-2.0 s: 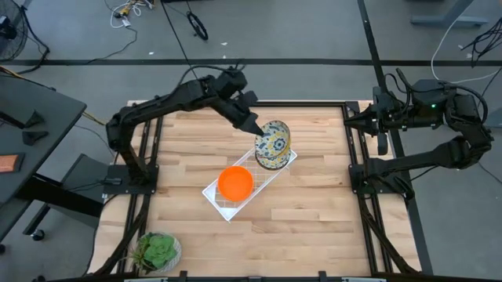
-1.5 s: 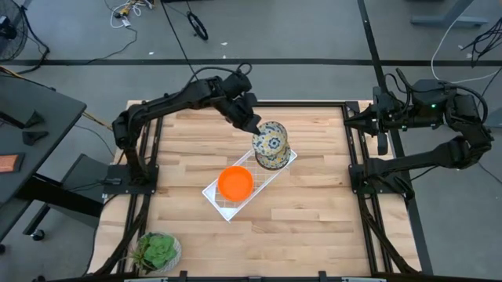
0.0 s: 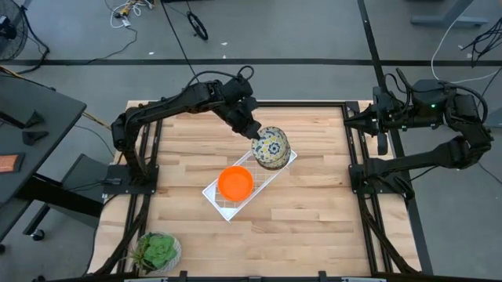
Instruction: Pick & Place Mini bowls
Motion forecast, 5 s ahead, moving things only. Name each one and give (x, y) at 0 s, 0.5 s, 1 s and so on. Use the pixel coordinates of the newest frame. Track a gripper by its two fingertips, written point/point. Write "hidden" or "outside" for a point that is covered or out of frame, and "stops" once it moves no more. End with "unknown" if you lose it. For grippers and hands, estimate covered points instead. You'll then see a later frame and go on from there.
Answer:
robot's left gripper: (259, 138)/(259, 139) (260, 140)/(261, 140) (262, 142)/(262, 142) (261, 141)/(261, 142) (261, 140)/(262, 141) (260, 139)/(262, 142) (258, 140)/(262, 144) (251, 142)/(252, 146) (268, 148)/(268, 148) (262, 151)/(262, 151) (260, 151)/(260, 151)

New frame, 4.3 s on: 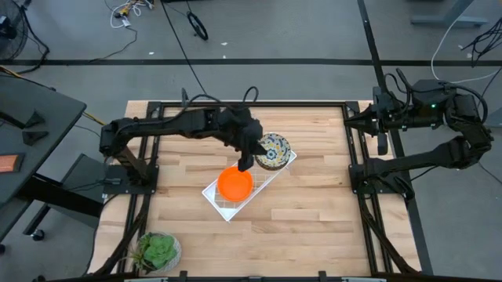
robot's left gripper: (266, 153)/(266, 153) (260, 150)/(260, 150) (260, 147)/(260, 147) (242, 144)/(242, 144) (226, 168)/(226, 168) (213, 174)/(213, 174) (202, 174)/(202, 174) (199, 173)/(199, 174) (197, 175)/(197, 175) (195, 172)/(195, 172) (196, 170)/(195, 171)

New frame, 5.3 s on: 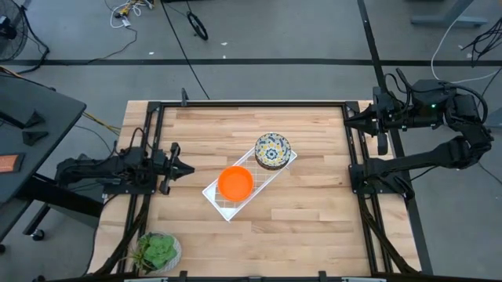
robot's right gripper: (344, 124)/(344, 122) (344, 124)/(344, 122) (344, 123)/(344, 121) (334, 123)/(334, 123) (316, 145)/(316, 145) (314, 155)/(314, 155) (312, 158)/(312, 158) stops

